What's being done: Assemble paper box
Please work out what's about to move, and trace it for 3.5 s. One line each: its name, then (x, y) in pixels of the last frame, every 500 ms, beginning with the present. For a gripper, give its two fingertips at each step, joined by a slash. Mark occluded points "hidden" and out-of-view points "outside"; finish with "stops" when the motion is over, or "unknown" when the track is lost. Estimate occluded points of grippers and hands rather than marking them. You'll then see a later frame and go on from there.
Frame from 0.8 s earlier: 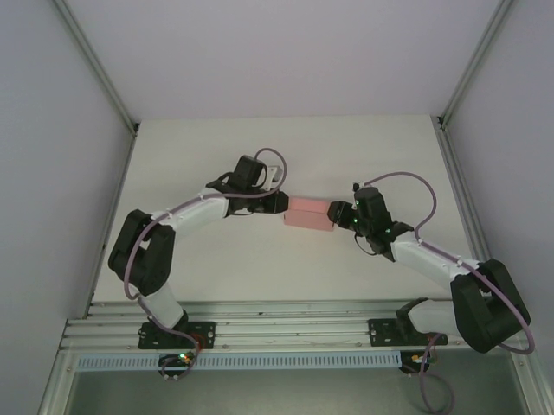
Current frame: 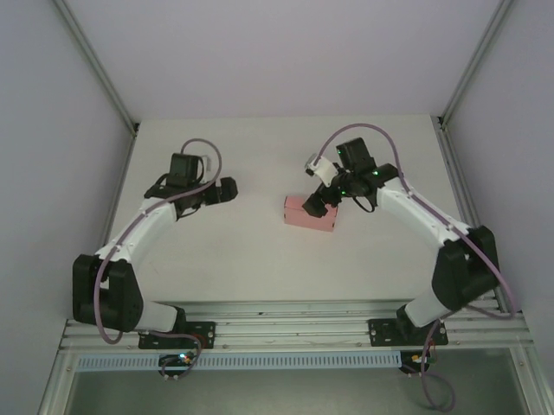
pink paper box: (311, 213) (311, 213) (310, 200) (303, 208) (296, 217) stops
robot's left gripper: (203, 191)/(232, 185) (193, 208)/(221, 201) (188, 206)/(217, 199) (186, 208)/(215, 200) (186, 208)/(215, 201) (179, 199)/(210, 192) (168, 197)/(199, 194) (156, 210)/(186, 206)
robot's right gripper: (305, 203)/(321, 179) (305, 218)/(312, 198) (308, 206)/(310, 195) (296, 207)/(294, 195) (294, 227)/(292, 206) (299, 216)/(312, 184) (354, 205)/(384, 194) (362, 195)/(390, 191)

